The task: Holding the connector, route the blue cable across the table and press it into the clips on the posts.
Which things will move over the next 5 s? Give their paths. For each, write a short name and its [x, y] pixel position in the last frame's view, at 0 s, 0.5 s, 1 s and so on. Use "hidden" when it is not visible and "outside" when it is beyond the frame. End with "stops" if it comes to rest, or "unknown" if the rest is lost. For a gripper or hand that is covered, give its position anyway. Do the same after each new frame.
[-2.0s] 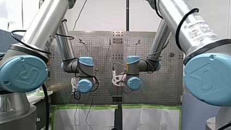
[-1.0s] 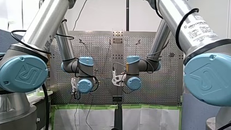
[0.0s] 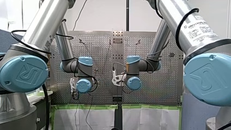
blue cable with connector: [86, 119] [87, 119] [87, 119] [87, 118] [85, 114] [84, 108] [83, 107] [82, 105] [79, 101] [79, 97] [78, 96]
robot's left gripper: [93, 79] [93, 79] [93, 79] [91, 79] [91, 68] [84, 58] [80, 47] [78, 46] [75, 42] [74, 41] [71, 41]
robot's right gripper: [124, 77] [123, 78] [126, 83] [125, 85] [117, 68] [111, 58] [106, 51] [104, 46] [101, 48] [99, 40] [96, 37]

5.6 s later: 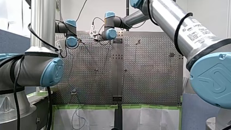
robot's left gripper: [72, 41] [73, 42] [73, 42] [74, 44] [74, 45] [75, 46] [73, 46] [75, 45] [77, 39] [83, 37] [86, 38]
robot's right gripper: [96, 39] [94, 39] [94, 40] [96, 40] [99, 41] [100, 41] [100, 41] stops

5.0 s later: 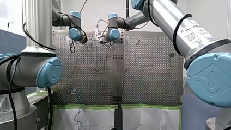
robot's left gripper: [86, 38] [88, 41] [87, 41] [86, 44] [85, 51] [86, 60] [88, 65] [89, 70] [89, 70] [89, 73] [88, 70]
robot's right gripper: [102, 41] [101, 41] [102, 41] [101, 41] [100, 47] [102, 56] [102, 65] [105, 66] [105, 70] [107, 69] [109, 69]

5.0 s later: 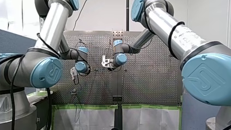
blue cable with connector: [78, 95] [79, 94] [79, 94] [80, 92] [81, 91] [82, 90] [83, 89] [83, 88] [83, 88] [83, 88] [82, 85]
robot's left gripper: [88, 70] [89, 70] [88, 71] [87, 69] [93, 65] [99, 67] [103, 68] [106, 67] [106, 69] [106, 69] [104, 63]
robot's right gripper: [109, 69] [112, 69] [113, 69] [113, 69] [113, 69] [114, 65] [115, 66] [115, 66] [115, 66] [115, 66] [116, 57]

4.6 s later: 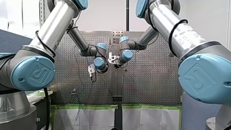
blue cable with connector: [83, 88] [82, 84] [86, 78] [92, 70] stops
robot's left gripper: [105, 69] [104, 61] [102, 51] [103, 39] [104, 41] [105, 44] [104, 44] [102, 45] [102, 48] [103, 45] [105, 36]
robot's right gripper: [115, 66] [117, 55] [118, 43] [120, 30] [119, 36] [119, 39] [121, 40] [125, 40] [125, 40] [125, 40] [128, 38]

